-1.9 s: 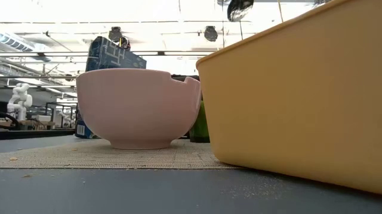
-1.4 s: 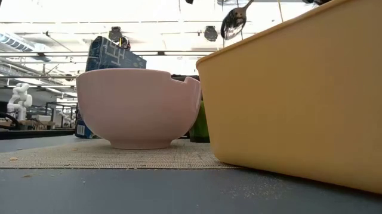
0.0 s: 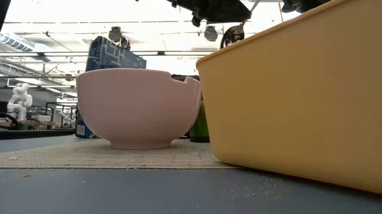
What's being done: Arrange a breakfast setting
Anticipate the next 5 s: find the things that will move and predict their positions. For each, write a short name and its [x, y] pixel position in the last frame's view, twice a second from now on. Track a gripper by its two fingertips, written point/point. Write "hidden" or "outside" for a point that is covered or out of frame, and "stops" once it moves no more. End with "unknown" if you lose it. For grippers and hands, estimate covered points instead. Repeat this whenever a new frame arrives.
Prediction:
metal spoon with orange handle: [248, 16] [248, 15] [248, 15] [249, 15] [250, 15] [251, 14] [251, 15] [248, 14] [215, 23] [200, 26] [191, 28]
robot's left gripper: [247, 18]/[251, 15] [247, 19]/[251, 16] [247, 22]/[250, 19] [248, 20]/[249, 20] [250, 19]/[250, 19] [251, 17]/[251, 17] [251, 17]/[251, 17] [250, 17]/[250, 17] [221, 26]/[221, 26] [198, 25]/[198, 25] [188, 34]/[187, 34]

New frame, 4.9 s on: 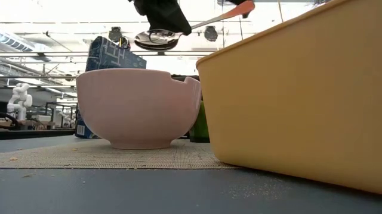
metal spoon with orange handle: [192, 27] [189, 31] [190, 30] [192, 32] [193, 33] [194, 33] [196, 35] [198, 35] [198, 35] [200, 32] [227, 30]
robot's left gripper: [189, 33]/[189, 33] [184, 37]/[184, 36] [186, 36]/[186, 35] [187, 40]/[187, 40] [188, 40]/[188, 39] [188, 38]/[188, 38] [189, 37]/[189, 37] [191, 36]/[191, 36] [191, 36]/[191, 36] [196, 35]/[196, 29] [203, 8]/outside
robot's right gripper: outside outside/[198, 20] [209, 6]/[201, 30] [221, 15]/[211, 39] outside/[200, 19] [191, 9]/[186, 29] [200, 25]/[194, 45] [199, 31]/[196, 42] [198, 36]/[197, 38] [198, 36]/[197, 38] [217, 30]/[217, 32]

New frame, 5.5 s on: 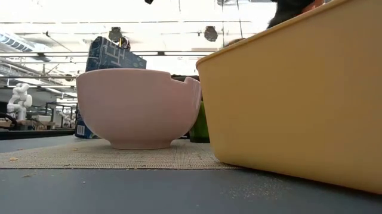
robot's right gripper: [264, 37]/[264, 38] [290, 60]/[291, 60] [314, 81]/[315, 82] [330, 103]/[331, 103] [346, 120]/[348, 120] [368, 133]/[369, 132] [364, 133]/[364, 133] [369, 138]/[369, 138] [371, 149]/[371, 149] [371, 148]/[375, 148] [371, 148]/[381, 148]

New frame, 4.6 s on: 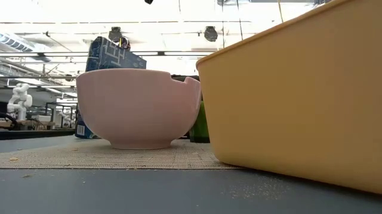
robot's right gripper: [370, 148]/[376, 148] [372, 147]/[381, 146] [371, 132]/[381, 133] [367, 127]/[377, 128] [373, 138]/[381, 138] [375, 142]/outside [373, 144]/outside [369, 143]/[379, 143] [370, 129]/[379, 130] [326, 85]/[331, 91] outside/[287, 7]

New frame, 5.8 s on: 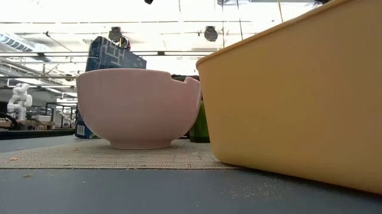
yellow plastic bin: [303, 99] [303, 99] [303, 99] [303, 99] [303, 99] [303, 99] [303, 99] [305, 90] [307, 86] [310, 87] [307, 99]
robot's right gripper: outside/[280, 34] outside/[276, 24] outside outside outside outside/[267, 41] outside/[276, 59] [268, 40]/[280, 97] [272, 83]/[285, 130] [275, 89]/[287, 130] [273, 98]/[282, 125]

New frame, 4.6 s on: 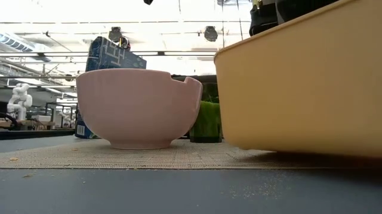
yellow plastic bin: [310, 87] [307, 99] stops
robot's left gripper: outside outside outside outside outside outside outside outside outside [232, 4]/outside [248, 2]/outside
robot's right gripper: [275, 91]/[287, 130] [273, 99]/[281, 125] [273, 100]/[281, 124] [273, 101]/[281, 123] [270, 94]/[278, 117] outside/[266, 30] outside outside outside outside/[273, 8] outside/[268, 7]

